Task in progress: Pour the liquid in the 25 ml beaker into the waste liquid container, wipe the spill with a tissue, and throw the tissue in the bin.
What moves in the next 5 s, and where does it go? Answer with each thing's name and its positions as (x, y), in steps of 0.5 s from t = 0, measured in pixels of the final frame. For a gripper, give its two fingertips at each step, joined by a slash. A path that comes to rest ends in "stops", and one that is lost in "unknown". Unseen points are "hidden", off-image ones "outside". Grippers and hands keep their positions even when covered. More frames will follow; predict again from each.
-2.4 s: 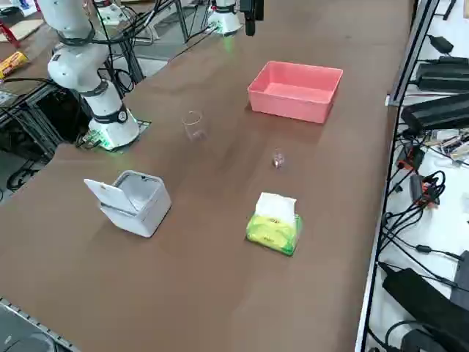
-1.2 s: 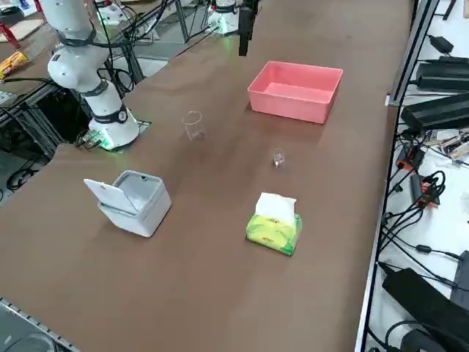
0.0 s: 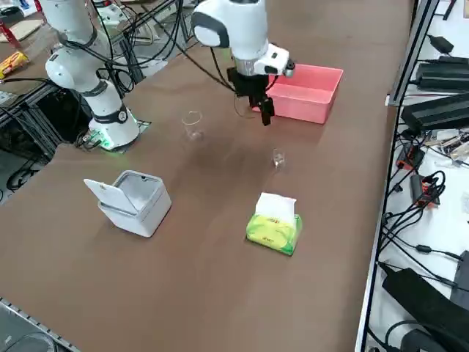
gripper: (267, 124)/(254, 106) (270, 126)/(251, 111) (269, 129)/(247, 117) (268, 138)/(244, 128) (274, 146)/(250, 138) (275, 153)/(251, 145) (276, 153)/(252, 145) (278, 157)/(254, 149) (280, 160)/(256, 152) (281, 161)/(257, 154) (285, 162)/(261, 155)

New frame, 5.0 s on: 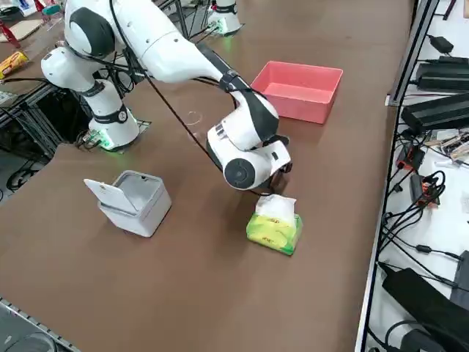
gripper: (285, 162)/(261, 155) (285, 162)/(261, 155) (288, 162)/(264, 155) (289, 164)/(265, 157) (292, 161)/(268, 155) (293, 159)/(269, 153) (293, 159)/(269, 153) (292, 159)/(271, 154) (291, 159)/(271, 154) (288, 158)/(275, 155) (288, 158)/(276, 155)

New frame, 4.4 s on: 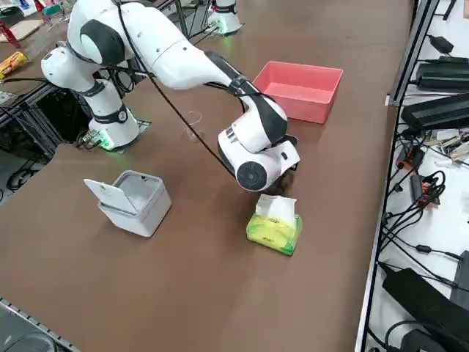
small glass beaker: hidden hidden hidden hidden hidden hidden (300, 106) (301, 94) (299, 89) (296, 87) (293, 84)
gripper: (288, 158)/(274, 155) (288, 158)/(276, 155) (289, 157)/(277, 154) (297, 146)/(284, 144) (300, 133)/(288, 131) (305, 118)/(292, 116) (307, 104)/(294, 102) (308, 98)/(296, 94) (306, 95)/(295, 91) (301, 93)/(290, 88) (298, 91)/(288, 87)

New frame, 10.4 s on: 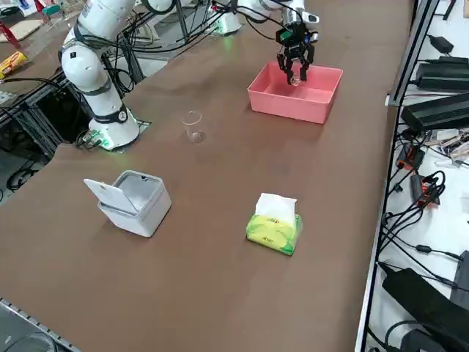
small glass beaker: (296, 78) (295, 79) (295, 77) (295, 74) (295, 73) (294, 79) (293, 85) (292, 89) hidden hidden hidden
gripper: (304, 80)/(293, 83) (303, 81)/(292, 84) (303, 81)/(292, 84) (302, 81)/(292, 83) (302, 75)/(293, 73) (305, 75)/(296, 71) (304, 83)/(294, 76) (295, 104)/(284, 96) (288, 123)/(276, 114) (288, 137)/(276, 130) (289, 147)/(277, 142)

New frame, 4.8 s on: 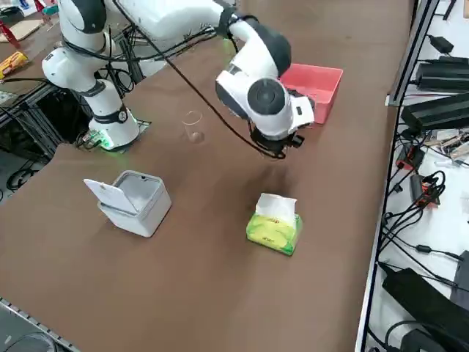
gripper: (289, 143)/(277, 137) (289, 152)/(277, 147) (287, 161)/(274, 156) (291, 163)/(270, 156) (293, 163)/(269, 155) (291, 169)/(267, 160) (287, 172)/(261, 163) (283, 172)/(259, 155) (292, 182)/(276, 158) (299, 190)/(293, 164) (288, 207)/(294, 181)

